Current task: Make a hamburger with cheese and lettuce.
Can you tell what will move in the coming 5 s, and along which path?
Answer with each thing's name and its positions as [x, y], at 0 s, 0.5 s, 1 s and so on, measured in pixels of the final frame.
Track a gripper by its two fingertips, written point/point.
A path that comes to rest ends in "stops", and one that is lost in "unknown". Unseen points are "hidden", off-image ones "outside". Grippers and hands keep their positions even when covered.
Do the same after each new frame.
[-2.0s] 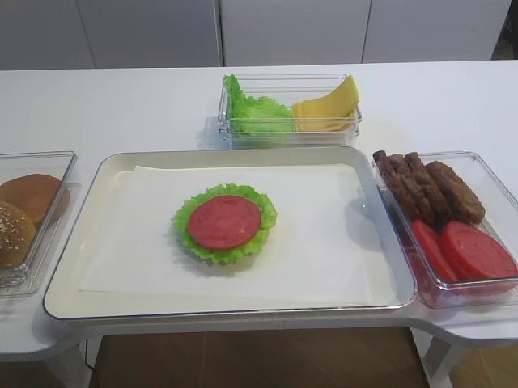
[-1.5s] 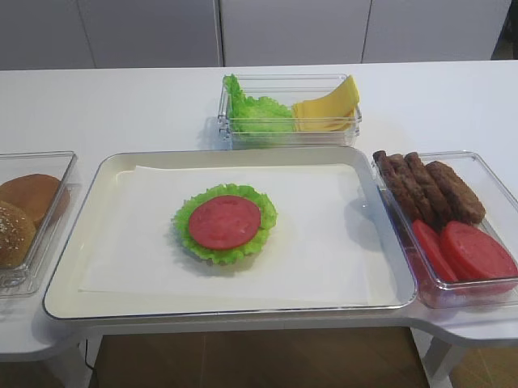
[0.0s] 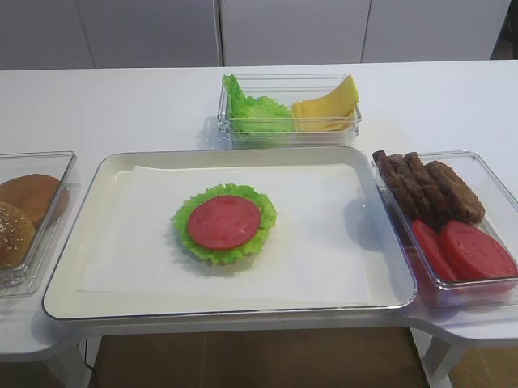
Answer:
brown meat patty: [398, 188] [398, 188] [398, 188] [398, 188] [398, 188] [398, 188] [399, 188] [401, 187] [403, 178] [420, 135] [369, 120]
robot's right gripper: outside [444, 53]/[490, 59] [374, 119]/[412, 109] [365, 158]/[393, 148] [368, 161]/[395, 151] [366, 170]/[390, 160] [378, 166]/[388, 162] [378, 166]/[388, 162] [379, 149]/[389, 145] [400, 97]/[411, 93] [351, 77]/[363, 73]

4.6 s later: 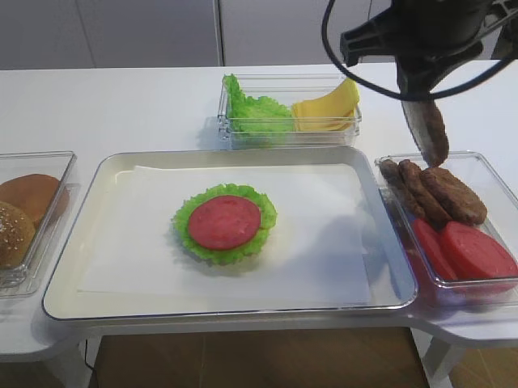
brown meat patty: [424, 125] [355, 121] [259, 169] [252, 188] [248, 191] [246, 190] [244, 189] [244, 190] [244, 191] [243, 192] [241, 194]
robot's right gripper: [405, 87]/[417, 83] [331, 80]/[343, 75] [230, 142]/[239, 136] [224, 165]/[233, 159] [220, 167]/[229, 160] [215, 174]/[223, 167] [210, 167]/[218, 160] [213, 169]/[221, 162] [216, 172]/[223, 165] [214, 172]/[222, 165] [211, 176]/[219, 169]

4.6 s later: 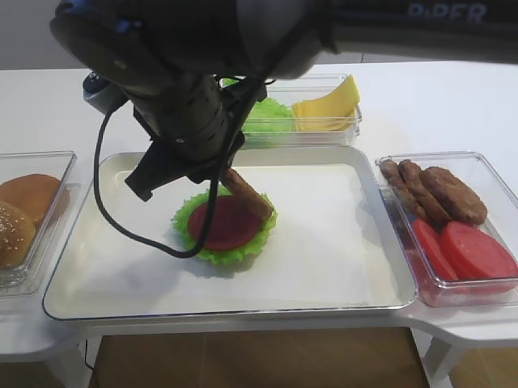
brown meat patty: [243, 192] [241, 195] [239, 197] [234, 204] [225, 216] stops
robot's right gripper: [213, 174]/[221, 167] [211, 176]/[220, 169] [208, 182]/[219, 171] [199, 193]/[212, 182] [184, 208]/[206, 192] [223, 174]/[255, 157] [341, 103]/[376, 98] [481, 112]/outside outside outside outside

